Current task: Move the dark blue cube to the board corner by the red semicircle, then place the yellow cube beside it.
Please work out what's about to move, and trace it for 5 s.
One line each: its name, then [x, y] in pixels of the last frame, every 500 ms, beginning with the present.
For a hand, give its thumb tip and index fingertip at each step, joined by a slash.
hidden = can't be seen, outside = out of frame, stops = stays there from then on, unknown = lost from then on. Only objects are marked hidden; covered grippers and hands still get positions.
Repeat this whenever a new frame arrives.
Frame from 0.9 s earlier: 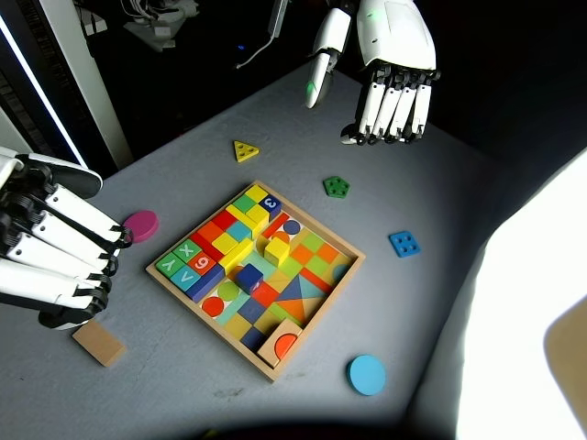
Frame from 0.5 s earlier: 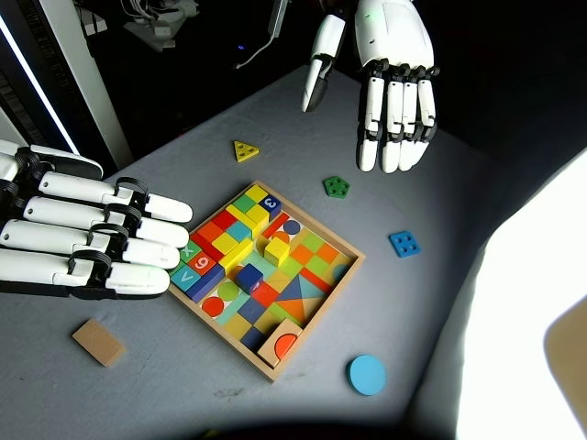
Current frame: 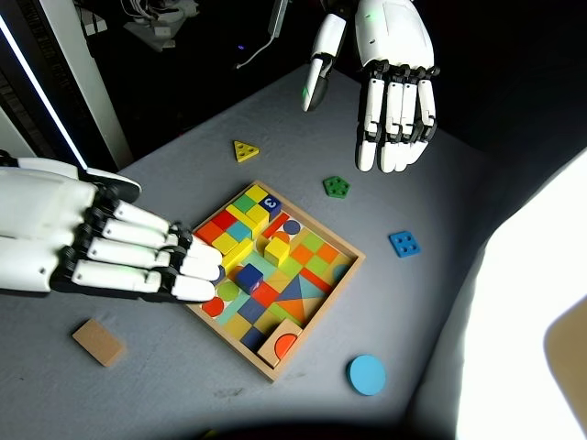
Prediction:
dark blue cube: [249, 279] hidden hidden hidden hidden hidden hidden hidden [252, 336] stops
left robot hand: [139, 191]/[220, 258] [194, 211]/[251, 264] [224, 205]/[262, 256] [224, 214]/[259, 264] [224, 224]/[256, 271] [224, 253]/[254, 304] [225, 274]/[254, 326] [227, 263]/[257, 316] [240, 207]/[279, 255] [246, 192]/[283, 236] [249, 190]/[282, 229]

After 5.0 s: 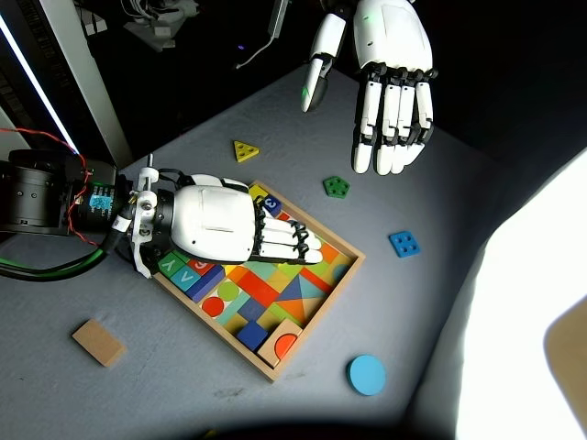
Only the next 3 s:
left robot hand: [249, 190]/[282, 229] [245, 205]/[282, 249] [238, 229]/[272, 276] [234, 252]/[267, 300] [241, 261]/[275, 313] [229, 233]/[273, 294] [152, 228]/[189, 284]
right robot hand: [305, 111]/[360, 172] [304, 111]/[359, 172] [305, 111]/[359, 172] [305, 111]/[359, 172] [304, 112]/[358, 173] [304, 112]/[358, 173] [306, 112]/[347, 163]

